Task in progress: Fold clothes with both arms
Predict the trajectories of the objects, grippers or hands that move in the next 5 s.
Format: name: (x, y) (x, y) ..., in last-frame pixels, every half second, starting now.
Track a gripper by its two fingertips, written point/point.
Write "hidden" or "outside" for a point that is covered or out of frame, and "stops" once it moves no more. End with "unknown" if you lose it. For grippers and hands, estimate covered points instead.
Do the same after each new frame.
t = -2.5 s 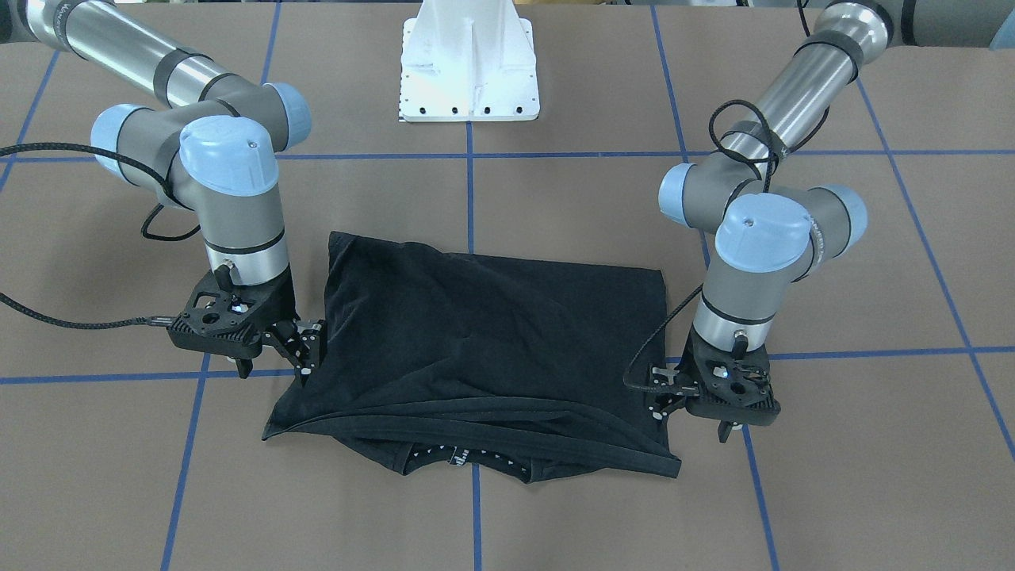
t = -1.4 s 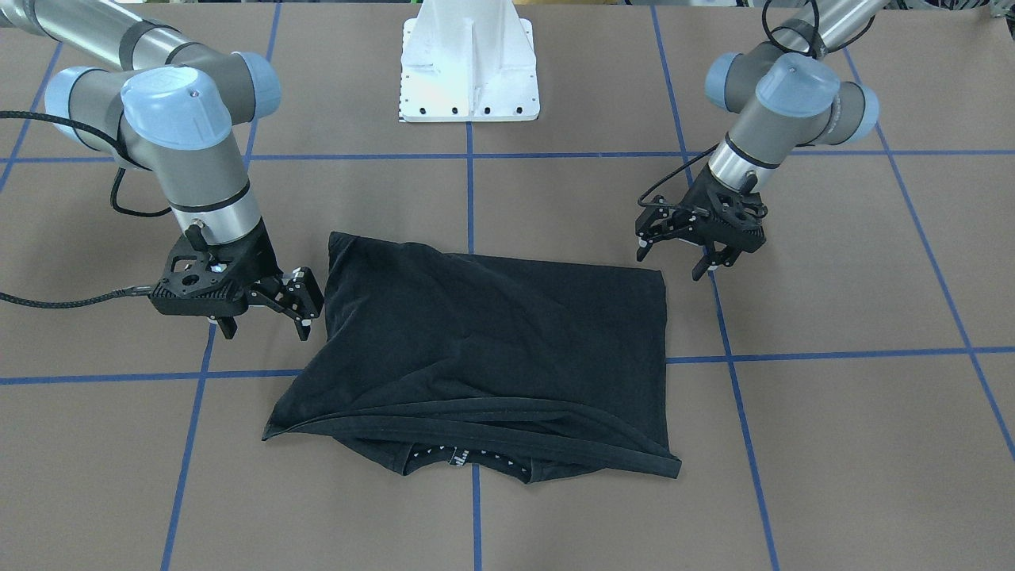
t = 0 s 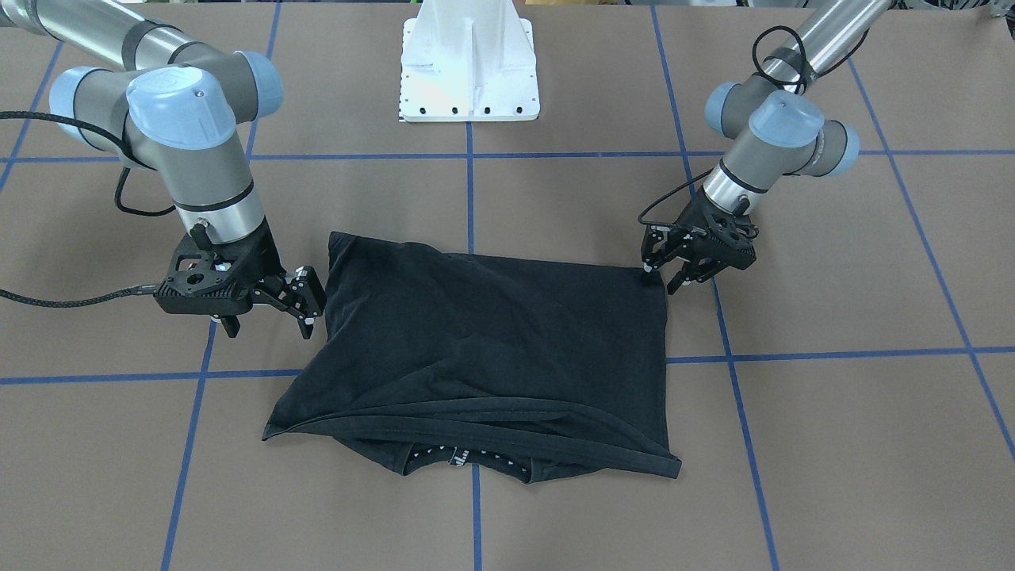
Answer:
black T-shirt: (484, 358) (485, 357) (486, 356) (487, 355) (545, 367) (571, 384) (593, 401) (602, 406) stops
robot's left gripper: (669, 292)/(642, 282) (662, 290)/(641, 282) (653, 286)/(646, 283) (658, 276)/(657, 276) (733, 325)/(732, 325) (776, 435)/(775, 435) (824, 493)/(803, 487) (857, 471)/(791, 445) (857, 456)/(790, 430) stops
robot's right gripper: (307, 335)/(239, 334) (307, 335)/(239, 334) (306, 335)/(239, 334) (308, 334)/(241, 333) (321, 329)/(254, 329) (330, 324)/(264, 325) (339, 322)/(274, 324) (413, 360)/(350, 362) (476, 388)/(419, 386) (481, 383)/(432, 379) (479, 383)/(435, 380)

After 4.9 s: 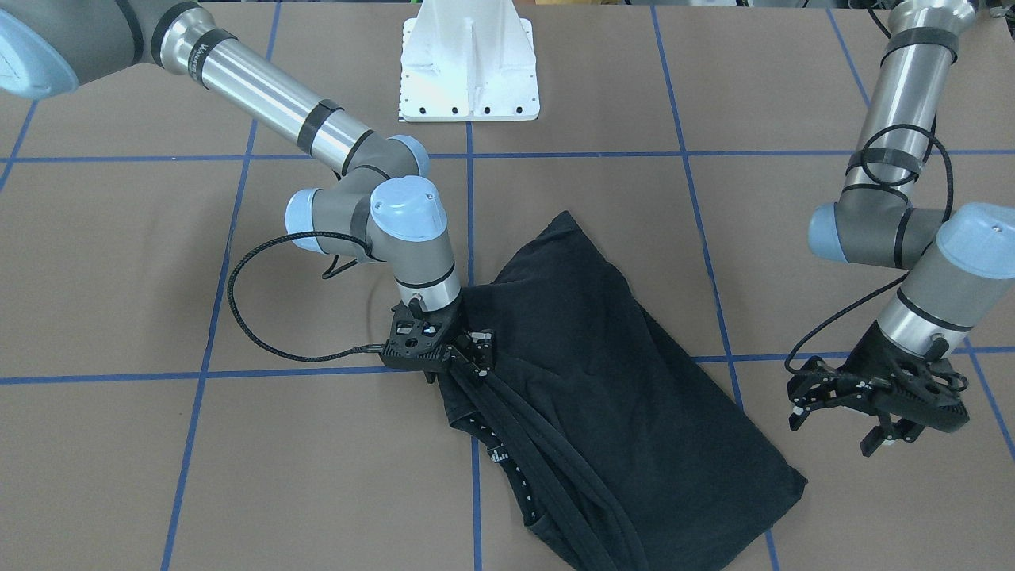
black T-shirt: (604, 406) (604, 406) (598, 402) (592, 397) (557, 365) (552, 361) stops
robot's right gripper: (479, 383)/(435, 380) (474, 382)/(448, 381) (466, 381)/(464, 381) (454, 338)/(452, 338) (448, 261)/(446, 261) (444, 257)/(437, 258) (450, 259)/(406, 263) (489, 228)/(438, 242) (484, 220)/(438, 243) (458, 211)/(420, 231) (458, 221)/(431, 235)

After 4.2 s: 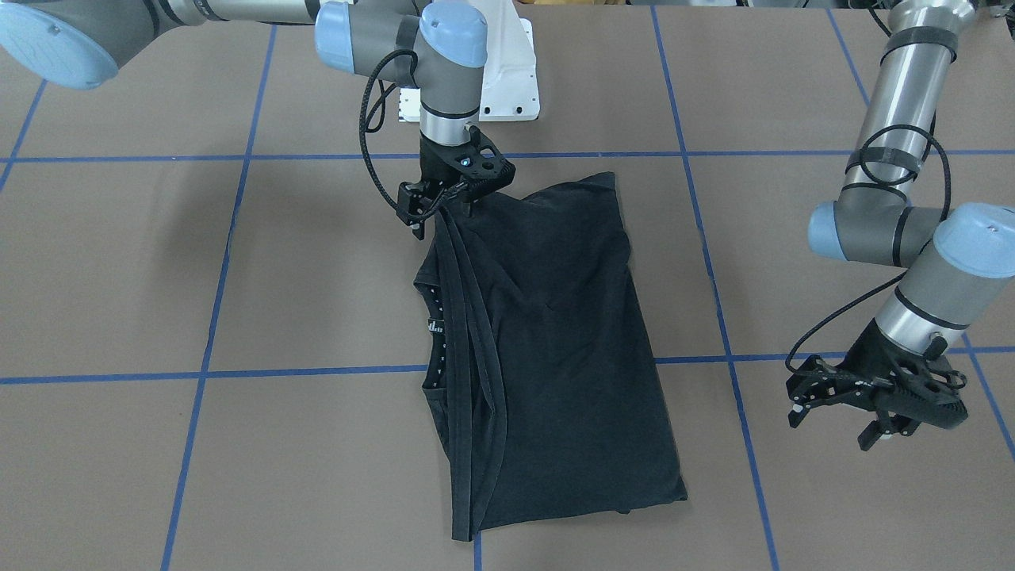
black T-shirt: (550, 360) (550, 360) (550, 360) (550, 360) (550, 360) (550, 360) (541, 355) (530, 350) (519, 344) stops
robot's left gripper: (858, 445)/(793, 424) (858, 445)/(793, 423) (857, 445)/(792, 423) (857, 445)/(792, 423) (857, 445)/(792, 423) (857, 445)/(792, 423) (856, 445)/(791, 423) (854, 446)/(789, 424) (854, 447)/(789, 425) (851, 447)/(785, 425) (795, 407)/(736, 391)
robot's right gripper: (465, 216)/(421, 237) (460, 211)/(423, 230) (457, 225)/(436, 237) (457, 226)/(438, 236) (449, 232)/(442, 236) (449, 232)/(444, 235) (447, 232)/(446, 232) (414, 226)/(413, 226) (404, 201)/(397, 204) (420, 207)/(379, 216) (427, 215)/(368, 225)

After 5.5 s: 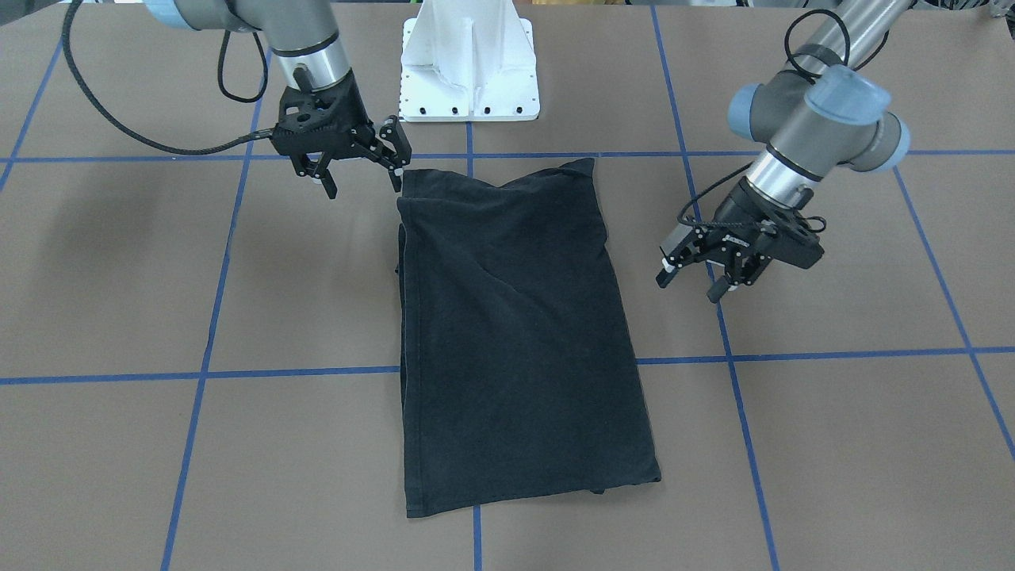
robot's left gripper: (709, 301)/(661, 287) (636, 218)/(596, 206) (599, 178)/(563, 168) (589, 171)/(558, 163) (581, 173)/(564, 169) (571, 171)/(570, 170) stops
robot's right gripper: (397, 190)/(338, 197) (368, 190)/(315, 197) (370, 189)/(318, 196) (373, 187)/(321, 195) (376, 185)/(324, 193) (388, 180)/(337, 187) (431, 182)/(387, 177) (463, 207)/(421, 195) (458, 210)/(416, 197) (455, 212)/(421, 201) (453, 214)/(424, 204)

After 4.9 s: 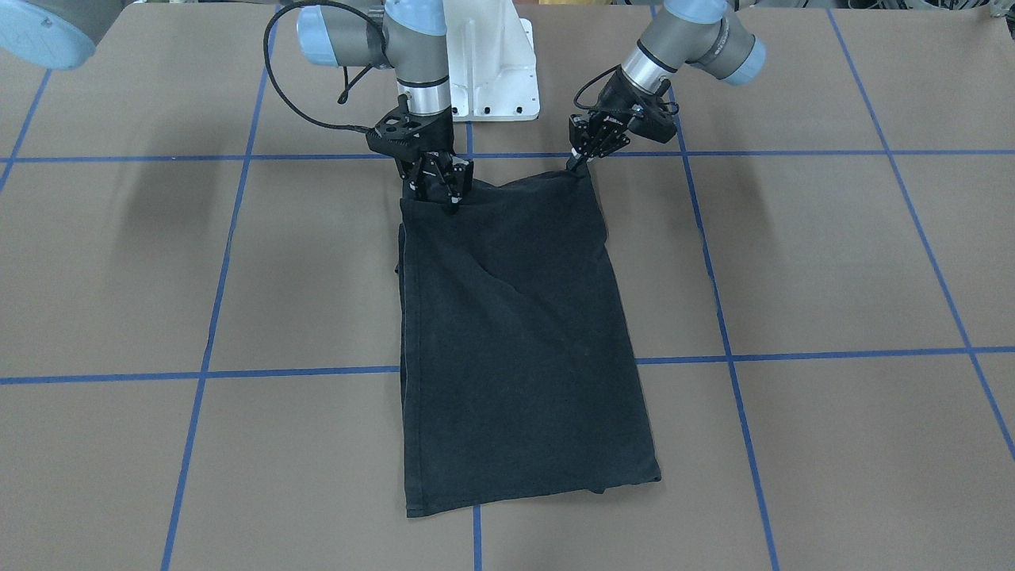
black T-shirt: (517, 343) (517, 343) (517, 342) (513, 335) (500, 311) (486, 287) (476, 273) (476, 291) (478, 304) (480, 316) (481, 324)
robot's left gripper: (571, 171)/(570, 171) (570, 170)/(569, 170) (567, 169)/(566, 168) (555, 144)/(554, 143) (551, 97)/(550, 97) (538, 106)/(537, 106) (546, 140)/(544, 139) (556, 210)/(554, 209) (564, 289)/(562, 289) (570, 345)/(569, 345) (582, 361)/(581, 361)
robot's right gripper: (454, 213)/(422, 203) (443, 213)/(439, 212) (440, 216)/(438, 216) (435, 187)/(432, 186) (412, 112)/(409, 112) (402, 134)/(400, 134) (410, 176)/(408, 175) (415, 211)/(412, 210) (416, 238)/(413, 237) (428, 266)/(425, 264) (434, 300)/(431, 299)

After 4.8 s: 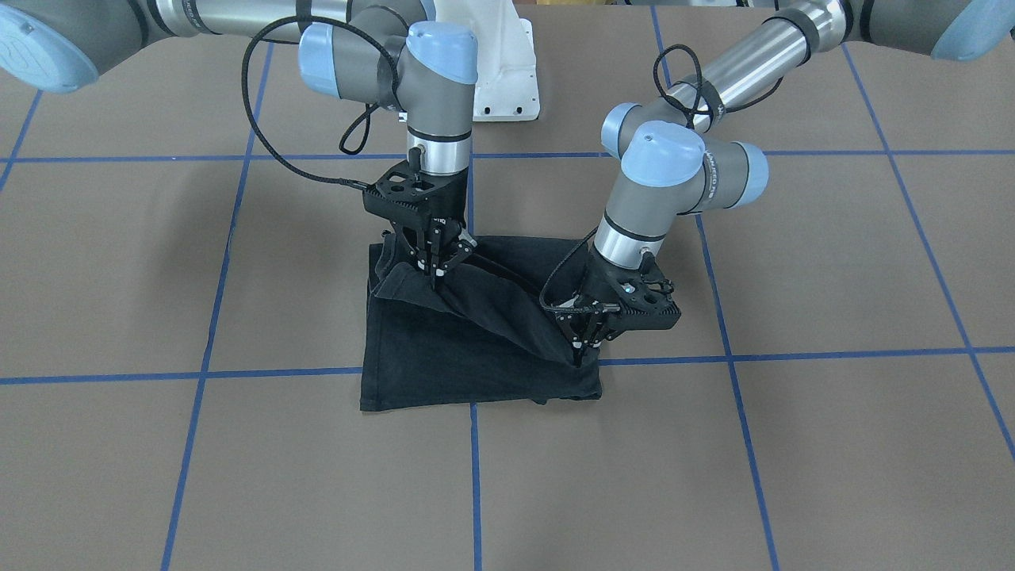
black T-shirt: (481, 324) (481, 324) (481, 324) (481, 324) (481, 324) (476, 338) (472, 354) (467, 370) stops
robot's left gripper: (579, 357)/(578, 357) (581, 367)/(578, 368) (596, 375)/(571, 376) (652, 372)/(591, 361) (677, 359)/(616, 344) stops
robot's right gripper: (434, 288)/(431, 287) (433, 304)/(430, 303) (422, 328)/(405, 322) (459, 317)/(402, 303) (492, 278)/(450, 271) (485, 293)/(485, 293) (469, 349)/(469, 349) (437, 441)/(437, 441) (445, 454)/(445, 454) (490, 410)/(480, 410) (522, 357)/(493, 355)

